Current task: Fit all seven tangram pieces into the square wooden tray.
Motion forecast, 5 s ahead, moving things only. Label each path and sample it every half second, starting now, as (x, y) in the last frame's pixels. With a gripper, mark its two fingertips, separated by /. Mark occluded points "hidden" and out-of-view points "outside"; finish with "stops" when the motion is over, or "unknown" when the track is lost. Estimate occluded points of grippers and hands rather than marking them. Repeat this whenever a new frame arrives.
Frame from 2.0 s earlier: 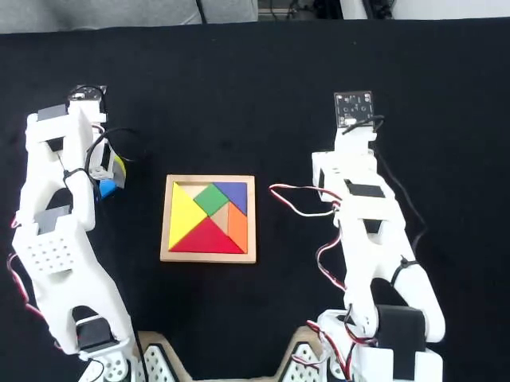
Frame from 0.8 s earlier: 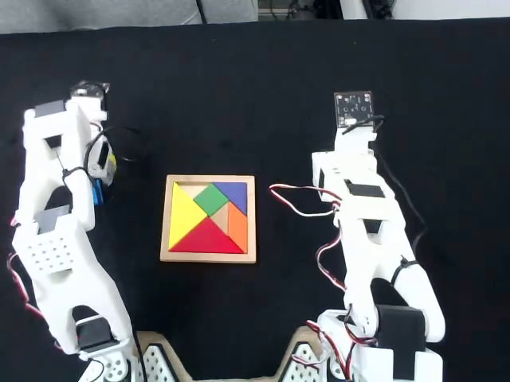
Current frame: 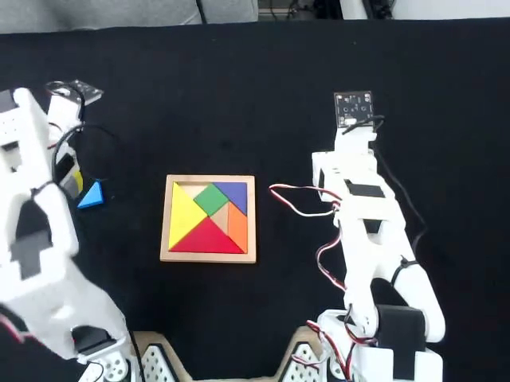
left gripper: (76, 196)/(53, 189) (111, 208)/(77, 195) (108, 209)/(77, 193) (109, 209)/(79, 193) (110, 206)/(80, 191) (110, 205)/(81, 191) (108, 204)/(83, 191) (104, 200)/(86, 189) (105, 202)/(84, 187) (95, 211)/(82, 186) (91, 219)/(82, 188)

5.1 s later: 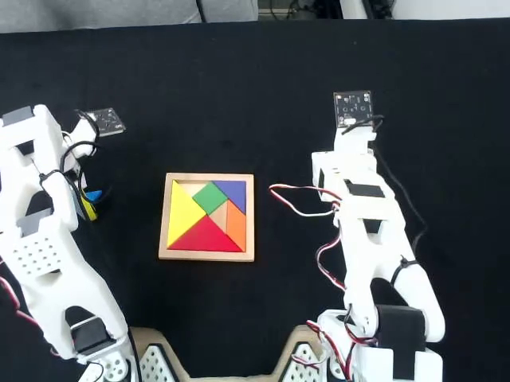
small blue triangle: (91, 198) (91, 198) (91, 200) (90, 204) (89, 208) (89, 211) (89, 213) hidden (89, 213) stops
left gripper: (91, 220)/(82, 188) (91, 228)/(82, 189) (80, 212)/(70, 182) (79, 220)/(66, 194) (77, 228)/(61, 205) (87, 215)/(61, 206) (104, 203)/(66, 207) (126, 214)/(84, 215) (112, 207)/(75, 210) (111, 209)/(78, 210) (114, 213)/(80, 214)

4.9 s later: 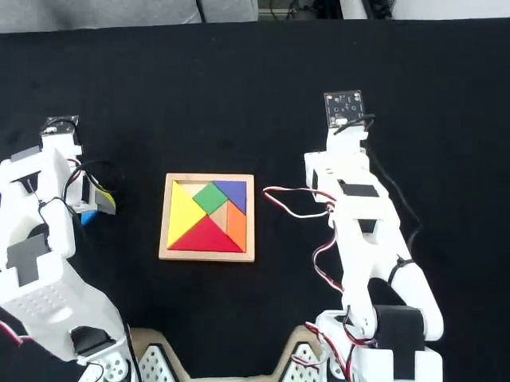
small blue triangle: (89, 213) (89, 213) (89, 213) (89, 213) (88, 212) (87, 212) (87, 212) hidden hidden (200, 173) (197, 195)
left gripper: (114, 213)/(80, 214) (114, 213)/(80, 214) (112, 213)/(80, 214) (110, 213)/(80, 213) (107, 213)/(80, 213) (104, 213)/(80, 213) (109, 210)/(90, 208) (142, 196)/(134, 185) (173, 189)/(173, 172) (187, 187)/(188, 169) (192, 204)/(193, 187)
right gripper: (338, 185)/(330, 185) (338, 185)/(330, 185) (338, 185)/(330, 185) (338, 185)/(330, 185) (338, 185)/(330, 185) (338, 185)/(330, 185) (339, 185)/(331, 185) (342, 184)/(334, 184) (349, 184)/(341, 184) (353, 183)/(345, 183) (354, 183)/(346, 183)

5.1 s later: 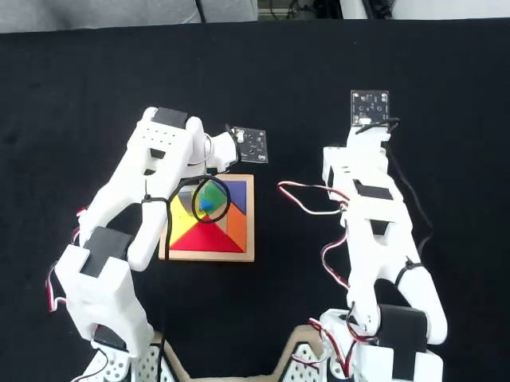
small blue triangle: (197, 201) (197, 201) (196, 200) (195, 199) (195, 199) (195, 199) hidden hidden (187, 188) hidden hidden
left gripper: (192, 208)/(193, 191) (191, 211)/(193, 192) (164, 182)/(143, 175) (139, 164)/(102, 169) (113, 184)/(90, 191) (87, 193)/(78, 198) (95, 198)/(87, 201) (107, 199)/(98, 201) (113, 198)/(104, 200) (110, 199)/(101, 200) (108, 199)/(99, 201)
right gripper: (354, 183)/(346, 183) (354, 183)/(346, 183) (349, 184)/(341, 184) (336, 184)/(329, 185) (270, 186)/(263, 190) (209, 193)/(203, 199) (204, 199)/(198, 205) (203, 200)/(198, 206) (201, 190)/(195, 196) (193, 186)/(188, 192) (193, 184)/(187, 189)

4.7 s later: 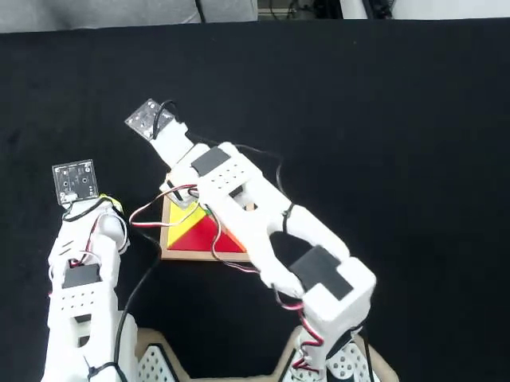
square wooden tray: (208, 216) (208, 216) (208, 216) (208, 216) (209, 216) (214, 216) (221, 216) stops
left gripper: (108, 199)/(99, 201) (108, 199)/(99, 201) (91, 203)/(82, 206) (71, 208)/(63, 212) (67, 211)/(59, 215) (77, 202)/(69, 205) (90, 190)/(82, 193) (82, 187)/(75, 190) (69, 187)/(62, 188) (57, 186)/(50, 187) (88, 173)/(83, 173)
right gripper: (190, 185)/(184, 191) (192, 182)/(187, 188) (183, 192)/(178, 198) (172, 205)/(167, 211) (166, 219)/(161, 226) (199, 184)/(193, 190) (240, 137)/(233, 141) (298, 146)/(291, 149) (359, 170)/(352, 171) (420, 193)/(414, 193) (372, 176)/(365, 177)

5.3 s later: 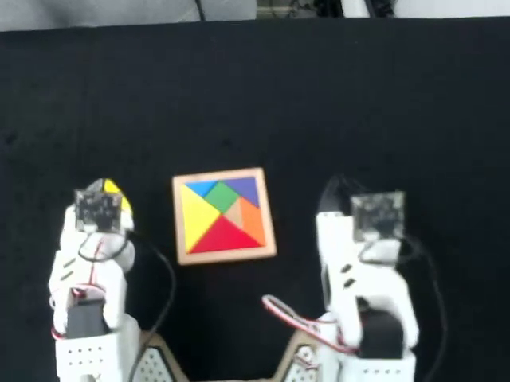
left gripper: (108, 180)/(101, 180) (120, 228)/(112, 228) (121, 250)/(114, 250) stops
right gripper: (341, 177)/(334, 177) (325, 224)/(318, 225) (329, 256)/(322, 258) stops

